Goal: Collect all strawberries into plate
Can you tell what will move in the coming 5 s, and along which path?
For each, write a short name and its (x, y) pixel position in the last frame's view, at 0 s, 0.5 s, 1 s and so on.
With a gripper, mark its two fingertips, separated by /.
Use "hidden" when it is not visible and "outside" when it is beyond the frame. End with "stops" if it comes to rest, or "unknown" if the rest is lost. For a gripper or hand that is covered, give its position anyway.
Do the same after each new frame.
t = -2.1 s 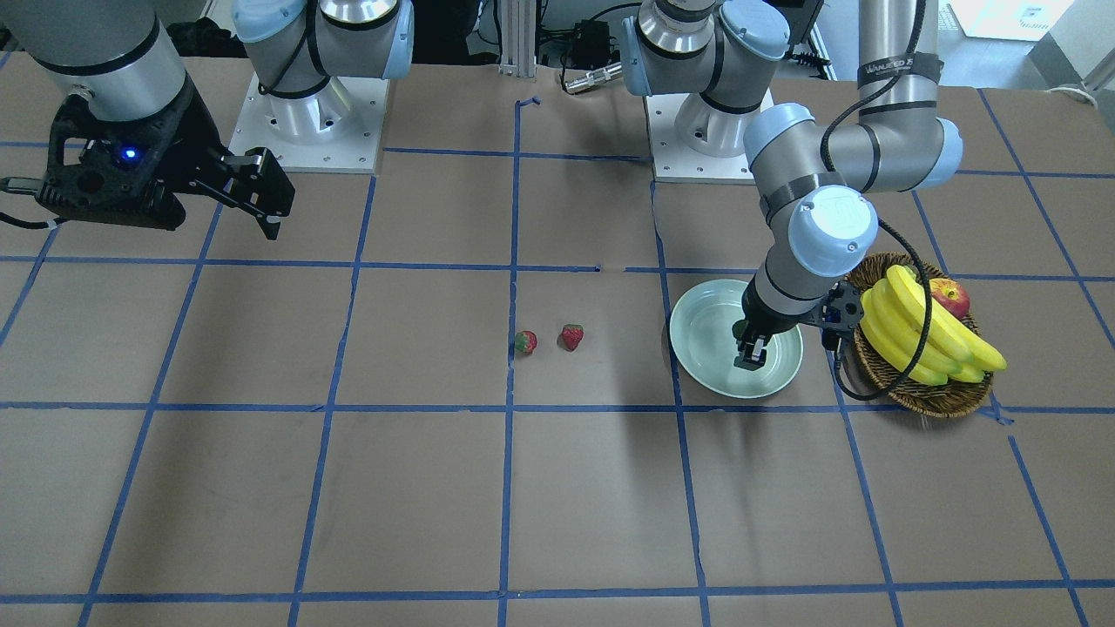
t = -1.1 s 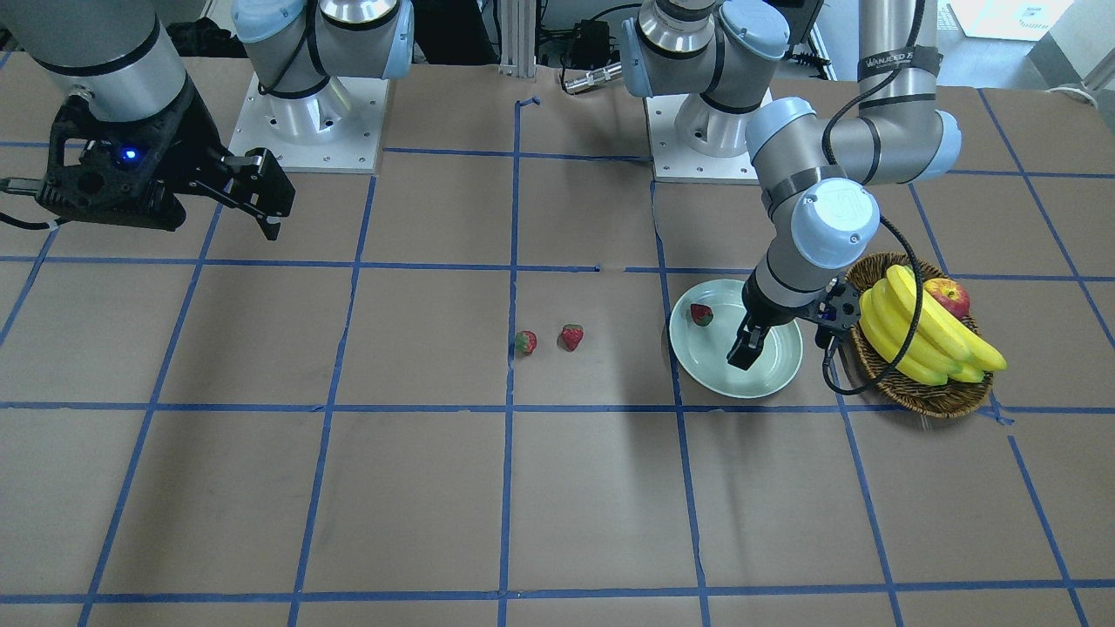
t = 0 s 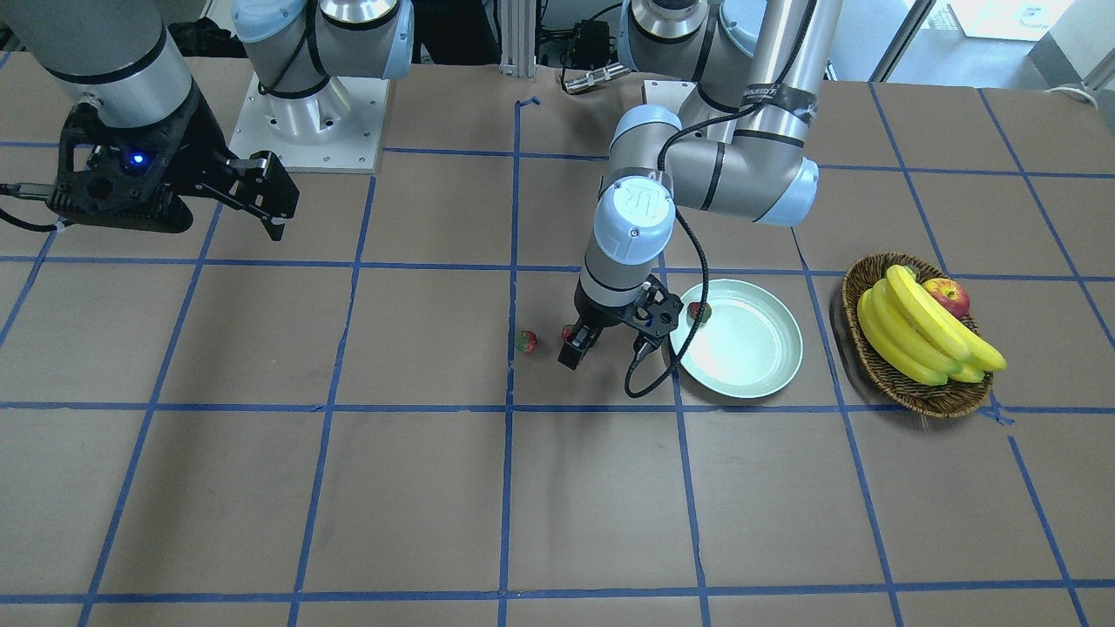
red strawberry: (571, 336) (574, 335) (577, 335) (594, 335) (627, 336) (667, 334) (710, 331) (734, 328) (740, 327) stops
robot's left gripper: (604, 316)/(575, 360) (596, 318)/(557, 354) (594, 312)/(557, 344) (583, 325)/(567, 338) (620, 329)/(605, 342) (695, 325)/(681, 339) (727, 314)/(712, 329) (726, 311)/(692, 344) (672, 320)/(632, 359) (592, 322)/(544, 353) (561, 320)/(515, 348)

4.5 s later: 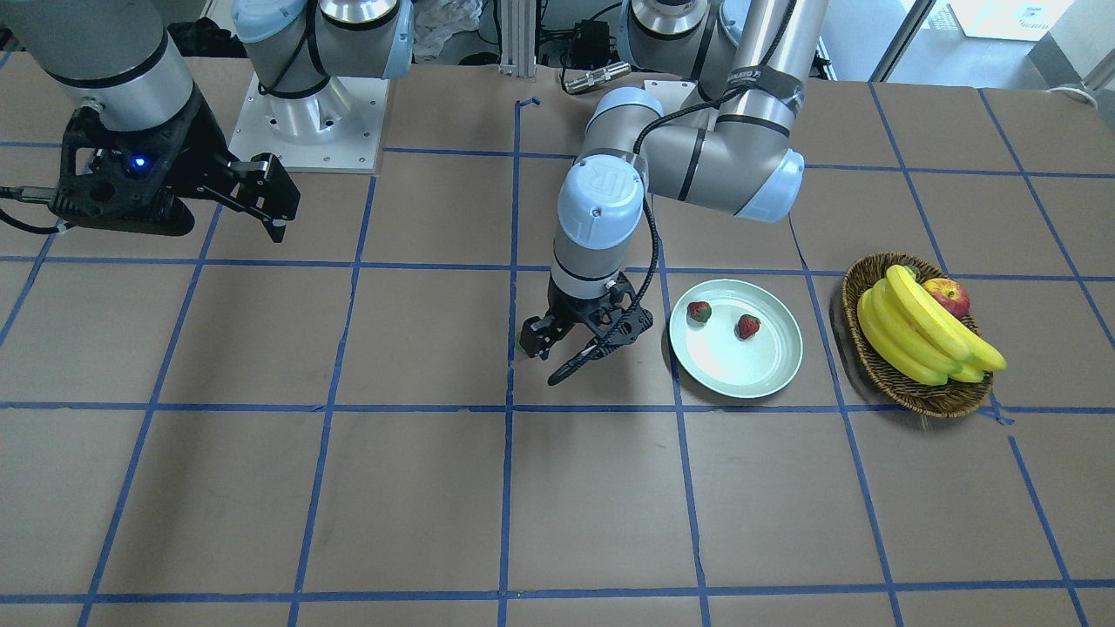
red strawberry with green top: hidden hidden hidden (526, 343) hidden hidden hidden (629, 345) hidden hidden hidden
robot's left gripper: (592, 322)/(544, 353) (561, 320)/(515, 348) (550, 321)/(509, 347) (540, 332)/(511, 350) (538, 335)/(512, 351) (534, 339)/(514, 349) (566, 348)/(546, 358) (664, 333)/(645, 345) (735, 312)/(716, 323) (752, 304)/(716, 322) (814, 309)/(753, 335)

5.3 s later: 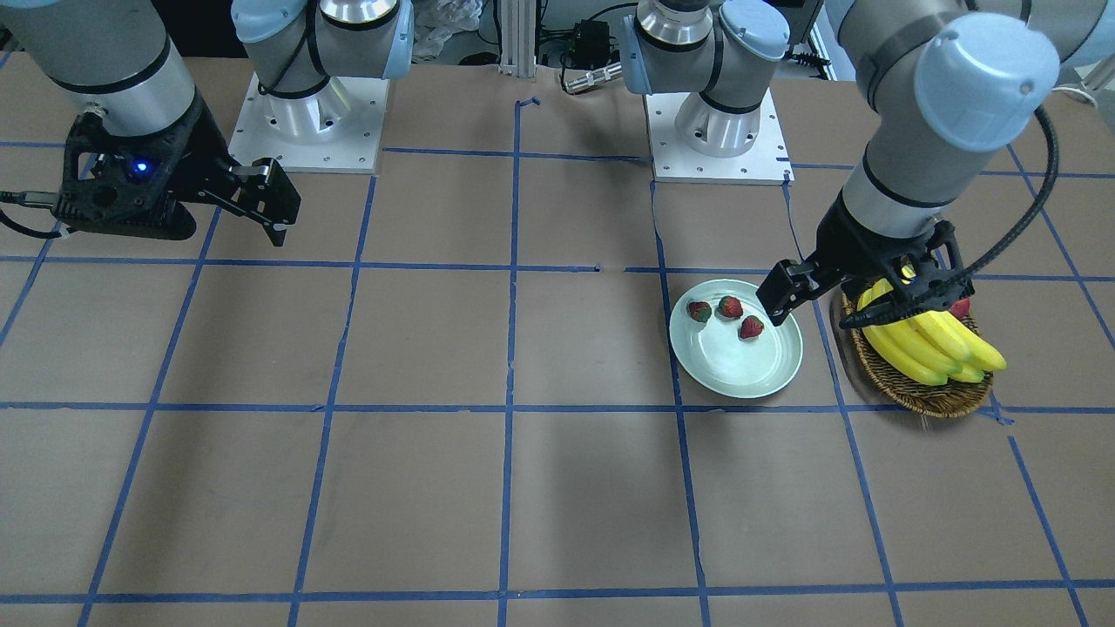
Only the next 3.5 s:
robot's left gripper: (841, 294)/(773, 318) (785, 268)/(705, 280) (759, 264)/(672, 268) (763, 271)/(675, 270) (760, 268)/(673, 266) (746, 259)/(660, 254) (747, 259)/(661, 256) (767, 261)/(680, 261)
robot's right gripper: (278, 238)/(189, 230) (278, 238)/(188, 231) (285, 238)/(196, 231) (290, 238)/(200, 234) (280, 265)/(187, 261) (286, 263)/(194, 260) (287, 251)/(195, 248) (288, 250)/(196, 246)

